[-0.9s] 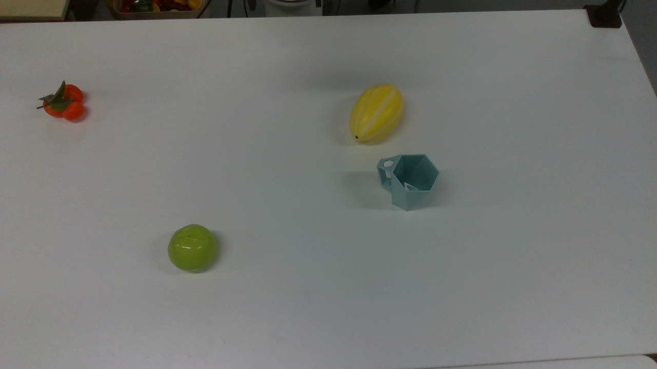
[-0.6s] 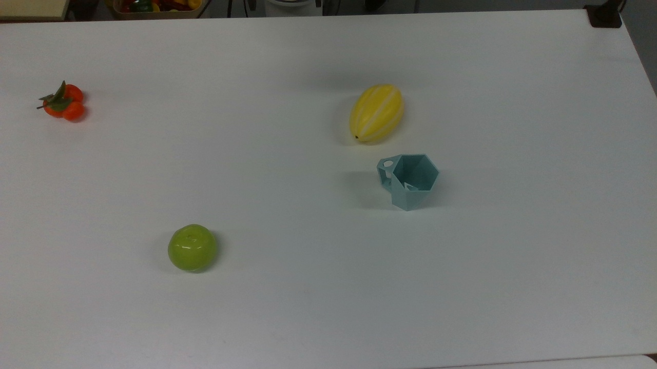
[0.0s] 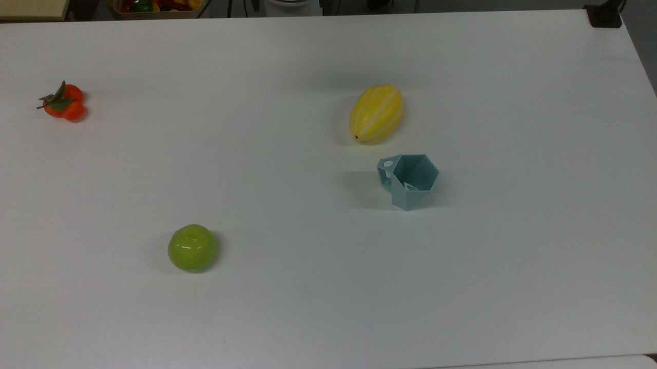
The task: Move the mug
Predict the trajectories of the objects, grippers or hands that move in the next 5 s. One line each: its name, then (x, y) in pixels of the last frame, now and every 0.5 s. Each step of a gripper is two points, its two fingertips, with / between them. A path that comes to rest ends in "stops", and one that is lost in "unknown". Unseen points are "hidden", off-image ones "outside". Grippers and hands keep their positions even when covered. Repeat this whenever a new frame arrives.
light blue hexagonal mug: (411, 180) (411, 180) (411, 180) (411, 180) (411, 180) (411, 180) (411, 182) (412, 182) (413, 182) (414, 173) (400, 131)
black two-finger robot gripper: outside (268, 50)/(323, 25) (312, 87)/(358, 55) (344, 137)/(382, 104) (360, 167)/(390, 140) (368, 181)/(389, 159) (379, 178)/(390, 167) (383, 177)/(390, 169) (384, 177)/(392, 169) (384, 167)/(392, 159) (368, 123)/(377, 114)

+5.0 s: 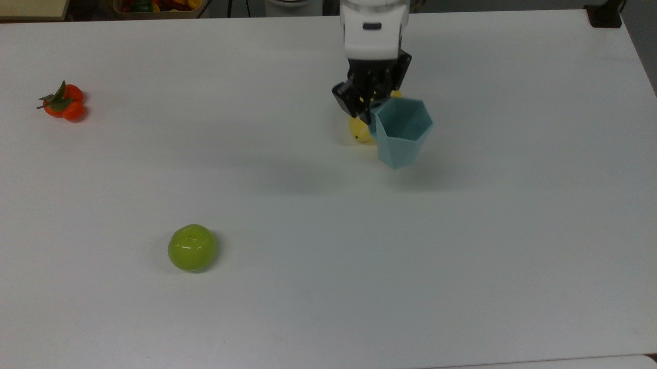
light blue hexagonal mug: (400, 131) (331, 74) (269, 62) (249, 84) (245, 101) stops
black two-finger robot gripper: (368, 123)/(377, 114) (302, 60)/(316, 52) (246, 37)/(265, 31) (232, 61)/(251, 56) (232, 76)/(250, 73) (232, 78)/(250, 76) (228, 81)/(256, 80) (216, 81)/(263, 84) (204, 21)/(262, 25) outside outside

